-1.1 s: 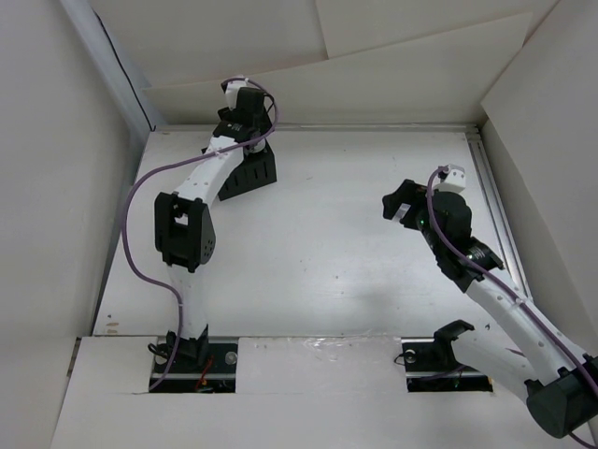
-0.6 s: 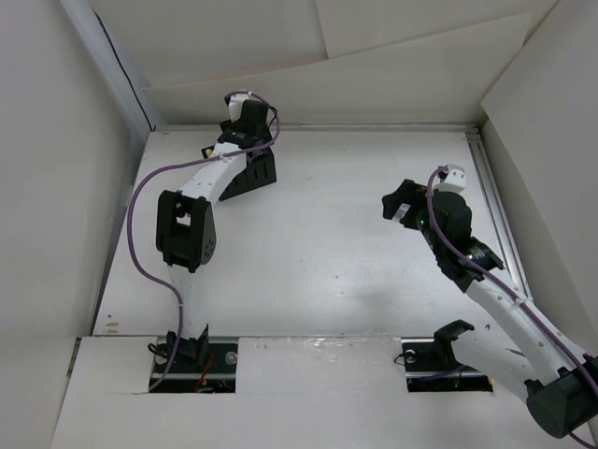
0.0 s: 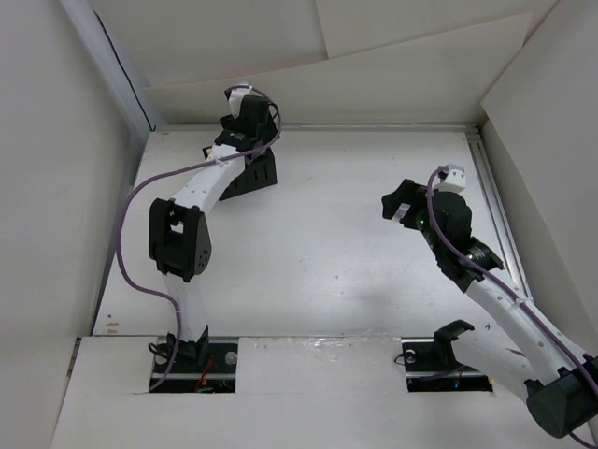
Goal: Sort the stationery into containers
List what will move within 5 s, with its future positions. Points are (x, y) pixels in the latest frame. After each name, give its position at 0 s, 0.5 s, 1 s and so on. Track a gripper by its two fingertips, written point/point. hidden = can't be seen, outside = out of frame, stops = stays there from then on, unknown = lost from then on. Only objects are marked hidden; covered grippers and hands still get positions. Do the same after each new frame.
robot's left gripper: (245, 140)/(268, 131) (254, 133)/(274, 125) (371, 189)/(400, 196) (392, 196)/(422, 208) (390, 202)/(412, 210) (386, 200)/(403, 206) (323, 162)/(343, 162) (239, 129)/(257, 120) (243, 142)/(261, 135) (243, 147)/(261, 140) (236, 141)/(263, 129)
robot's right gripper: (385, 197)/(414, 204) (392, 197)/(413, 202) (417, 171)/(446, 185) (417, 163)/(448, 176) (410, 165)/(441, 173) (400, 173)/(430, 178) (410, 172)/(441, 177) (383, 197)/(412, 201) stops

